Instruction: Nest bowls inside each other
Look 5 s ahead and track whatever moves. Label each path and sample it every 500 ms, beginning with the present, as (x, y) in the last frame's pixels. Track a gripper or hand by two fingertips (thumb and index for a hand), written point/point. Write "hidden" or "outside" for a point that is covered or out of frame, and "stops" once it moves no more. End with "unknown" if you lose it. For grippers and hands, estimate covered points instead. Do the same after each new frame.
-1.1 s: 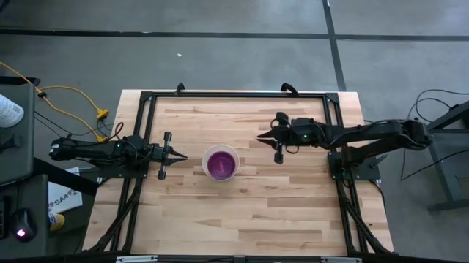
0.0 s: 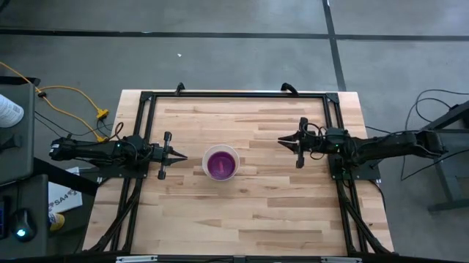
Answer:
robot's right gripper: (277, 141)/(277, 139) (284, 142)/(284, 140) (289, 141)/(289, 139) (290, 142)/(290, 140) (291, 142)/(291, 140) (291, 145)/(291, 144) (291, 150)/(291, 149) stops

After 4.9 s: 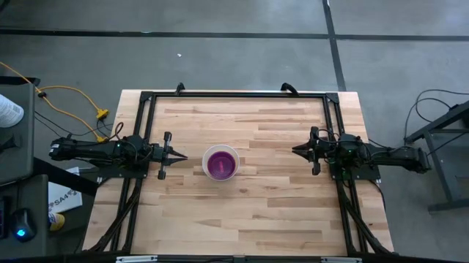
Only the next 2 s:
human hand: outside outside outside (0, 257)/(9, 247) (9, 219)/(23, 213)

